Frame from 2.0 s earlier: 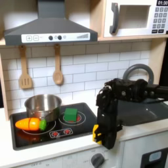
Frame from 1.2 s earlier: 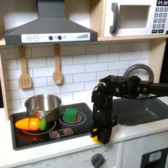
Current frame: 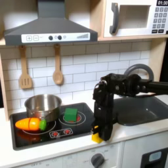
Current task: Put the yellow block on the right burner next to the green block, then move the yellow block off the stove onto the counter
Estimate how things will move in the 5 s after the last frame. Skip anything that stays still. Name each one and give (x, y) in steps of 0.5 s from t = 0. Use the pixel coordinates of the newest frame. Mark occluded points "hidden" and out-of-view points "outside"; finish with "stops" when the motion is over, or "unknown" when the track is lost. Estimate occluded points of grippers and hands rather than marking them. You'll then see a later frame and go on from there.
gripper: (105, 136) (103, 135) (102, 134) (102, 134) (106, 133) (109, 132) (110, 117) (109, 109) (103, 109) (98, 111) (97, 112)

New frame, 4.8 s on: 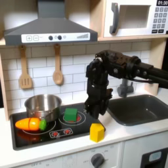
gripper: (97, 112) (97, 112) (97, 112) (96, 112) (90, 114) (88, 111) (85, 106) (78, 101) (75, 91) (72, 81) (69, 72)

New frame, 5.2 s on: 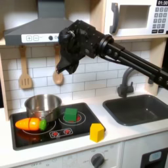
gripper: (70, 68) (67, 61) (64, 53) (65, 49) (64, 45) (65, 42) (66, 41) (66, 38) (61, 37) (58, 38) (58, 39)

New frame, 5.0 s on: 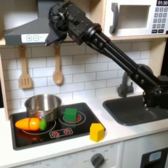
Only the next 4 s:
gripper: (58, 39) (58, 39) (63, 47) (70, 57) (78, 73) (89, 88) (98, 98) (104, 102) (109, 104)

